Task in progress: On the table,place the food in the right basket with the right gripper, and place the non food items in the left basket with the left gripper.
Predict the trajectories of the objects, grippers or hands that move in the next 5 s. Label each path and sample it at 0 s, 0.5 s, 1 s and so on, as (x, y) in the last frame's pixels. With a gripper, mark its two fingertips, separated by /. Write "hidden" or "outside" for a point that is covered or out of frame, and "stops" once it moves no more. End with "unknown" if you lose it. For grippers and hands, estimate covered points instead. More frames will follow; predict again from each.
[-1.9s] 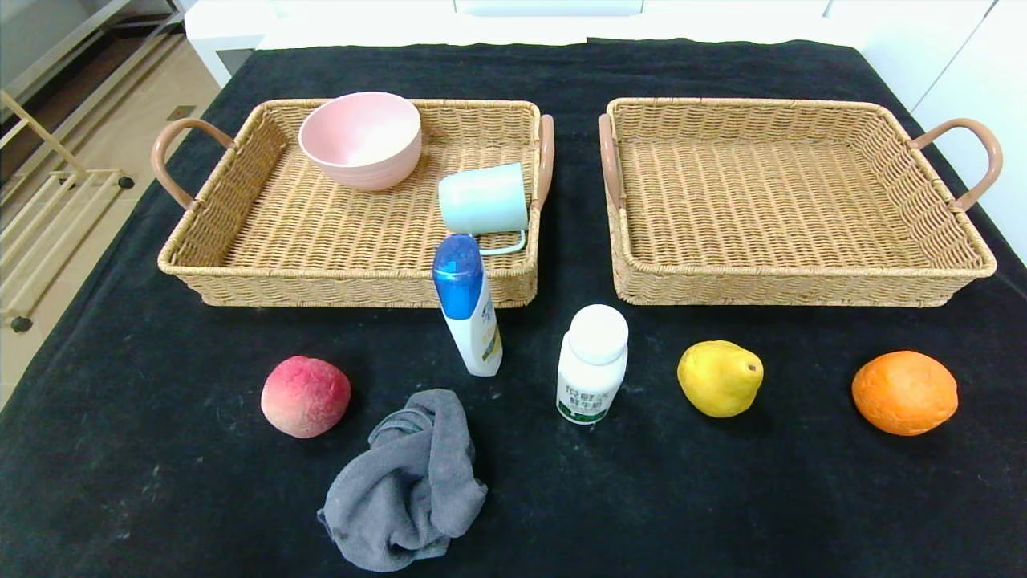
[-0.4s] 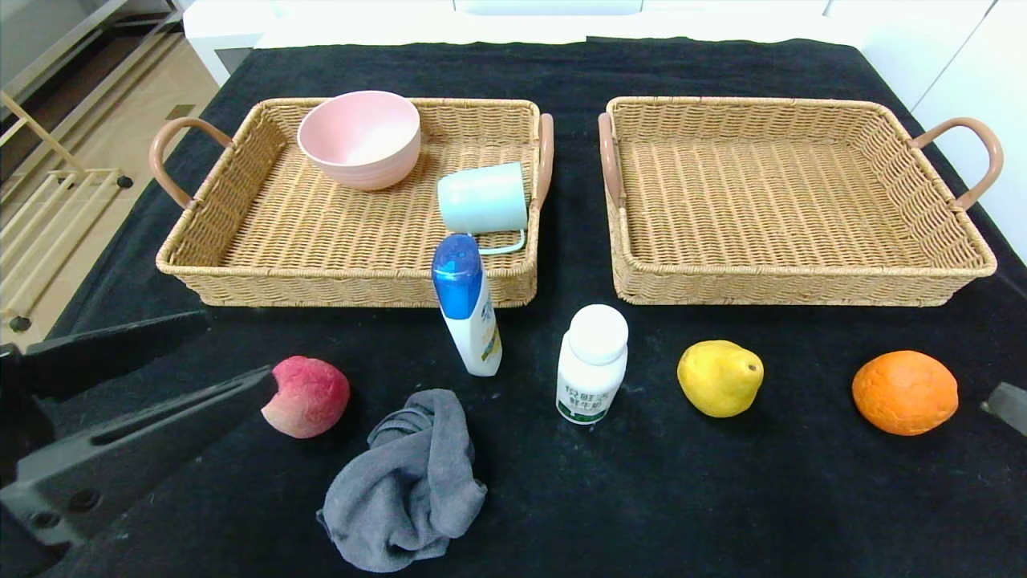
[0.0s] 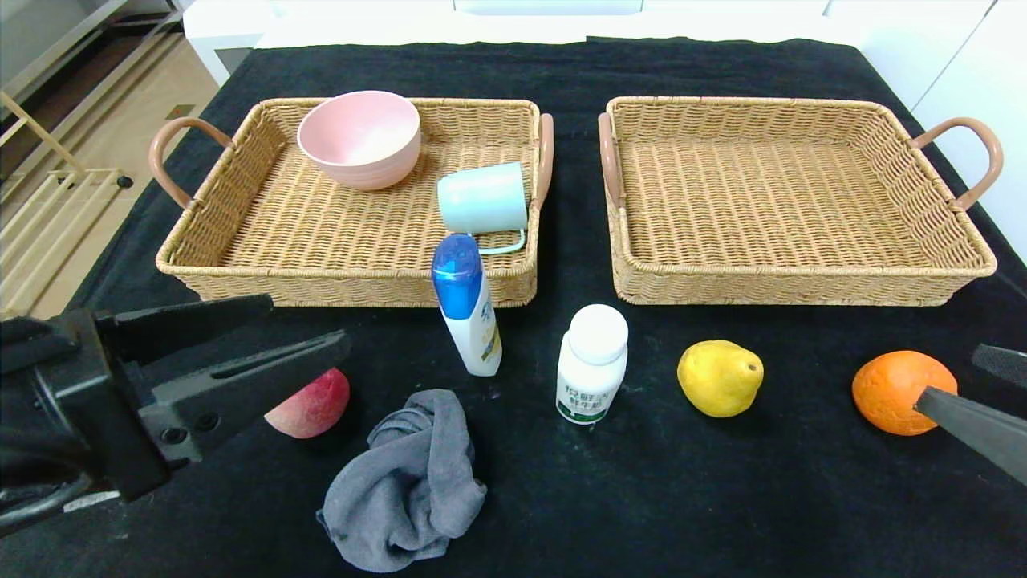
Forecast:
left gripper: (271, 302)/(348, 342) (280, 300)/(359, 339) (265, 294)/(348, 339) (257, 288)/(342, 333) (259, 284)/(344, 327) (254, 280)/(340, 324) stops
right gripper: (916, 401)/(974, 355) (903, 403)/(962, 360) (902, 376)/(979, 345) (910, 351)/(1017, 338) (906, 361)/(1000, 331) (877, 369)/(975, 342) (848, 376)/(950, 354) (838, 384)/(934, 364) (844, 388)/(931, 369) (844, 389)/(931, 369) (852, 379)/(940, 361)

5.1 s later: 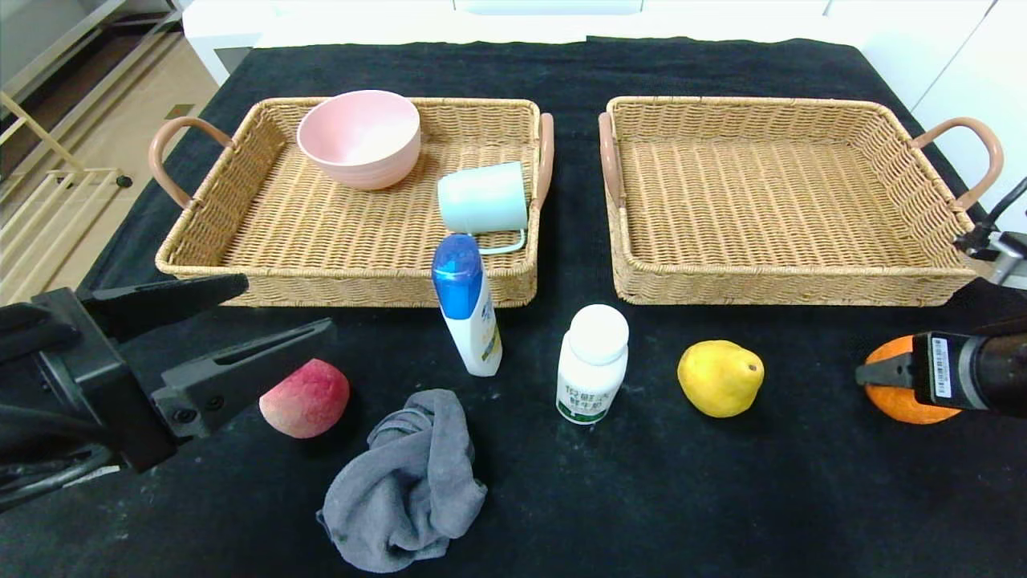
orange: (916, 379) (943, 307) (891, 229) (829, 190) (794, 186) (770, 195) (756, 202) stops
right gripper: (855, 376)/(944, 358) (879, 308)/(969, 295) (834, 230)/(918, 220) (782, 188)/(857, 181) (754, 184)/(823, 179) (741, 187)/(815, 182) (734, 208)/(819, 199) (724, 262)/(814, 246) (715, 316)/(808, 293) (698, 362)/(796, 332) (684, 371)/(782, 341)

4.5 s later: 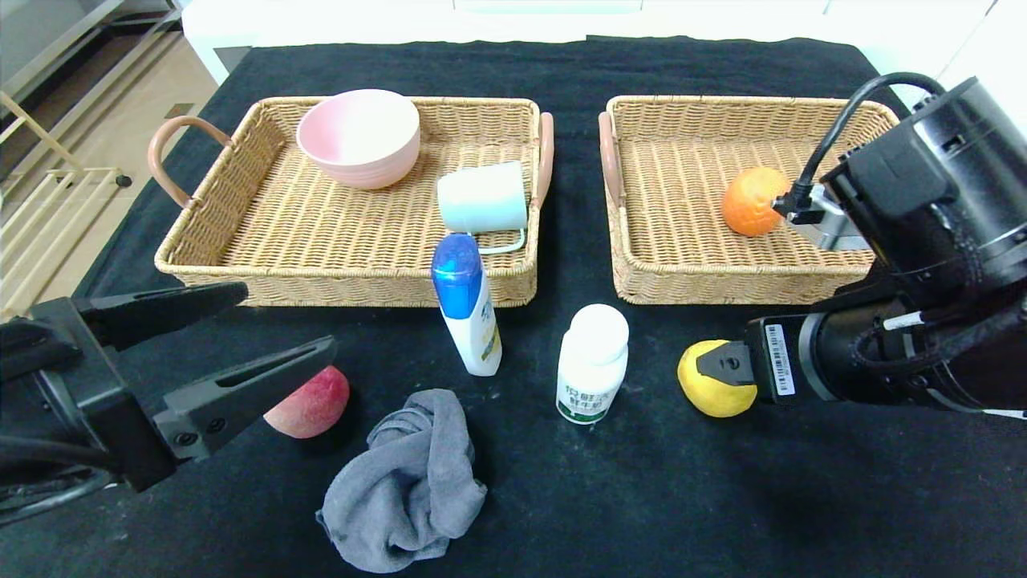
yellow pear: (721, 379) (721, 379) (721, 379) (721, 379) (719, 379) (719, 379) (725, 368) (746, 327) (753, 273) (749, 206) (740, 167)
right gripper: (696, 364)/(794, 334) (683, 371)/(782, 342) (670, 378)/(769, 350) (662, 383)/(762, 355) (676, 387)/(749, 363) (676, 387)/(749, 363) (681, 377)/(755, 353) (700, 338)/(778, 314) (708, 283)/(785, 262) (706, 216)/(779, 199) (699, 177)/(769, 163)

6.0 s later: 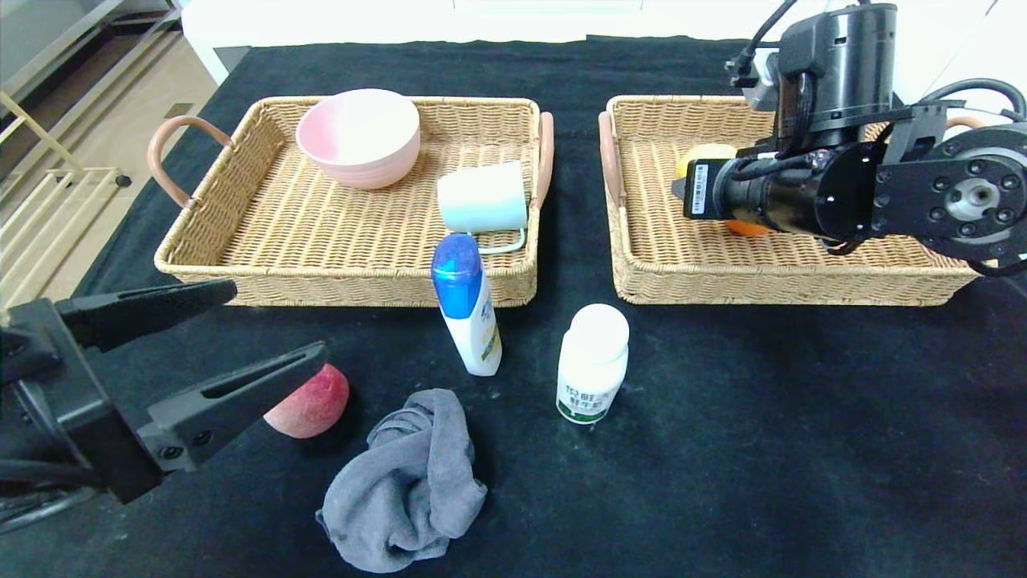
yellow pear: (709, 177) (687, 181) (669, 170) (654, 156) stops
right gripper: (671, 188)/(738, 175) (667, 193)/(750, 174) (670, 224)/(759, 202) (676, 265)/(768, 240) (706, 360)/(776, 320) (689, 430)/(748, 359) (644, 451)/(706, 366) (607, 430)/(679, 353) (570, 409)/(651, 341) (539, 387)/(627, 328) (537, 370)/(621, 320)

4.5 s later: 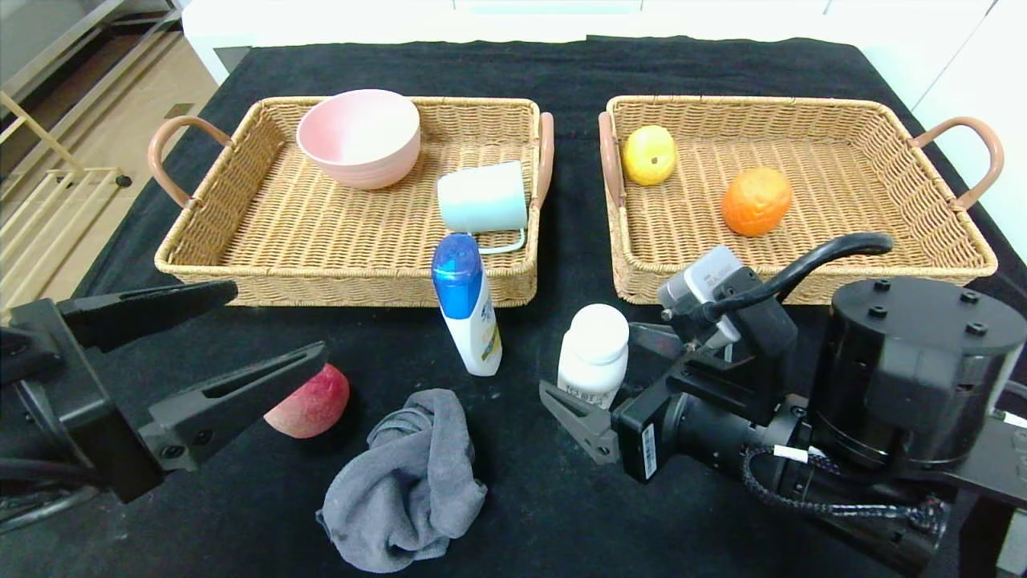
white milk bottle: (592, 364) (592, 364) (597, 360) (600, 355) (602, 350) (623, 317) (671, 242) (689, 196) (708, 149) (712, 138) (706, 151)
right gripper: (539, 389)/(627, 329) (537, 371)/(621, 319) (547, 366)/(624, 332) (551, 361)/(629, 329) (554, 355)/(634, 326) (572, 322)/(657, 295) (616, 241)/(708, 223) (640, 191)/(724, 177) (664, 142)/(740, 131) (672, 130)/(742, 121) (669, 144)/(735, 135)

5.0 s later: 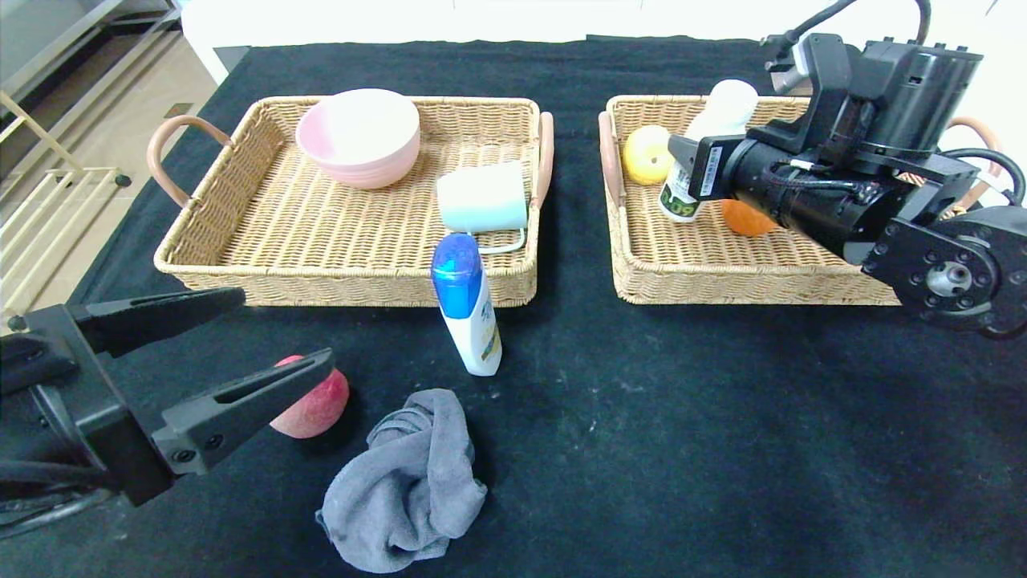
white milk bottle: (706, 151) (682, 178) (674, 180) stops
left gripper: (246, 295)/(332, 358) (246, 295)/(334, 358) (246, 295)/(334, 358) (244, 294)/(334, 357) (238, 299)/(332, 354) (232, 304)/(331, 352) (260, 337)/(358, 392) (296, 377)/(393, 443) (333, 415)/(416, 489) (370, 447)/(420, 527) (393, 466)/(427, 514)
right gripper: (669, 144)/(735, 135) (665, 144)/(750, 130) (668, 161)/(754, 144) (681, 246)/(759, 221) (725, 384)/(774, 309) (771, 526)/(791, 397) (792, 544)/(807, 406) (808, 531)/(823, 396) (815, 521)/(832, 389) (811, 514)/(831, 387) (809, 514)/(828, 389)

